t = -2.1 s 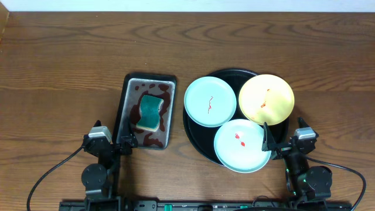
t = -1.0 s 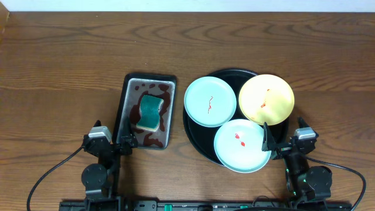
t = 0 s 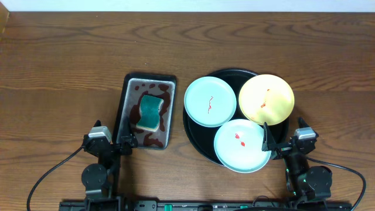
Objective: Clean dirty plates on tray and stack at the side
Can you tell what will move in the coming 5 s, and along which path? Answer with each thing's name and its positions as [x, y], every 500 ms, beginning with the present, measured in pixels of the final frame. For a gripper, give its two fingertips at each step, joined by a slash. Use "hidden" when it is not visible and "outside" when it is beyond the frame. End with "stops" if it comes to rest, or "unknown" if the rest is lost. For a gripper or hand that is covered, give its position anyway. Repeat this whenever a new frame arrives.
robot's left gripper: [103, 117]/[131, 116] [103, 117]/[131, 116] [103, 118]/[131, 117] [108, 119]/[135, 118] [114, 125]/[139, 122] [119, 96]/[143, 96] [142, 100]/[162, 103] [149, 111]/[160, 111] [147, 108]/[161, 109] [147, 107]/[163, 108] [156, 107]/[157, 107]
robot's right gripper: [266, 123]/[297, 118] [266, 123]/[297, 118] [266, 123]/[297, 119] [264, 125]/[294, 121] [258, 119]/[286, 117] [257, 117]/[286, 115] stops

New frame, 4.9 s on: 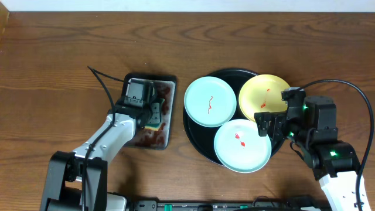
green and yellow sponge: [152, 114] [151, 114] [149, 110] [148, 106] [146, 101] [150, 101] [151, 101] [156, 110] [163, 115] [164, 111] [154, 103]
robot's left gripper: [156, 107]/[157, 107] [149, 104]/[164, 105] [154, 109]/[162, 109] [157, 103]/[158, 103] [150, 96]/[151, 96] [153, 96]/[154, 96] [154, 96]/[155, 96] [160, 106]/[162, 105] [171, 112]/[173, 112] [170, 105]/[171, 105] [156, 96]/[157, 95]
robot's right gripper: [256, 115]/[284, 113] [256, 116]/[284, 114] [256, 116]/[284, 114] [256, 116]/[285, 114] [257, 120]/[285, 119] [254, 124]/[282, 123] stops

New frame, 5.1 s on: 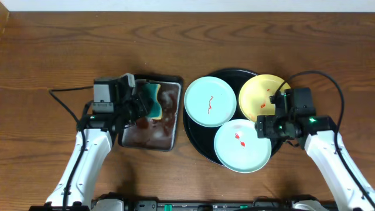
green and yellow sponge: [152, 101] [153, 102] [153, 103] [153, 101] [153, 94] [153, 86] [157, 99] [164, 115] [168, 118] [172, 116] [161, 98]
light green plate: [243, 146] [242, 146] [239, 143] [236, 138] stops
light green plate with red streak: [210, 101] [210, 101] [211, 97] [212, 90] stops
robot's left gripper: [155, 96]/[156, 96] [156, 98]/[156, 98] [156, 99]/[156, 98] [156, 99]/[156, 98] [156, 99]/[156, 98] [156, 77]/[157, 77] [159, 98]/[160, 98] [170, 113]/[171, 114] [175, 114]/[177, 115] [179, 111]/[180, 112] [167, 92]/[168, 92]
robot's right gripper: [256, 126]/[279, 126] [256, 132]/[268, 132] [260, 135]/[263, 135] stops

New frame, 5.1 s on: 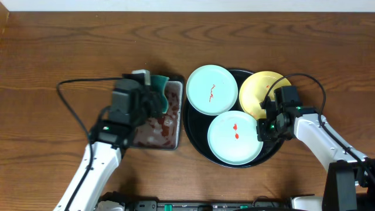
green and yellow sponge: [158, 94] [155, 93] [178, 100] [217, 115] [234, 130] [221, 118] [232, 125] [219, 127] [196, 124] [173, 121] [164, 119]
robot's left gripper: [162, 89]/[163, 89] [155, 88]/[156, 88] [180, 99]/[181, 99] [236, 112]/[238, 113] [237, 133]/[238, 133] [230, 118]/[231, 118] [236, 128]/[237, 129] [224, 126]/[225, 127] [191, 104]/[192, 105] [168, 110]/[170, 110] [160, 107]/[177, 107]
robot's right gripper: [260, 135]/[260, 135] [260, 135]/[260, 135] [259, 136]/[259, 136] [257, 139]/[257, 139] [256, 139]/[256, 139] [255, 139]/[255, 139] [256, 139]/[256, 139] [255, 139]/[255, 139] [253, 136]/[258, 137] stops

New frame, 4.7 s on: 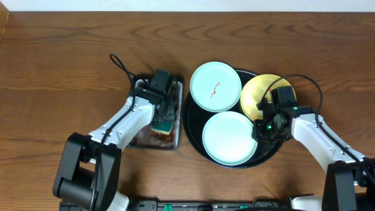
light green plate: [230, 138] [230, 138] [230, 138] [230, 138] [230, 138] [230, 138] [229, 138] [229, 136] [229, 136] [229, 137] [230, 130]
robot's left gripper: [160, 110]/[176, 110] [162, 107]/[178, 106] [169, 107]/[171, 107] [158, 113]/[175, 113] [166, 121]/[167, 121] [157, 113]/[176, 113] stops

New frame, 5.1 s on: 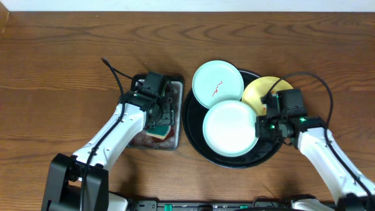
light green plate: [231, 128] [231, 117] [232, 107] [238, 102] [254, 94] [281, 86] [316, 93] [331, 105] [330, 108] [330, 110] [329, 111]
robot's left gripper: [156, 113]/[176, 113] [156, 113]/[176, 113] [156, 113]/[176, 113] [156, 113]/[176, 113] [156, 113]/[175, 113] [164, 117]/[166, 117] [159, 114]/[173, 115] stops
robot's right gripper: [257, 125]/[257, 125] [266, 111]/[266, 111] [254, 99]/[254, 99] [257, 96]/[257, 96] [278, 94]/[278, 94] [308, 99]/[308, 99] [340, 111]/[340, 111] [348, 132]/[348, 132] [340, 116]/[346, 130] [296, 94]/[310, 100] [293, 100]/[300, 103]

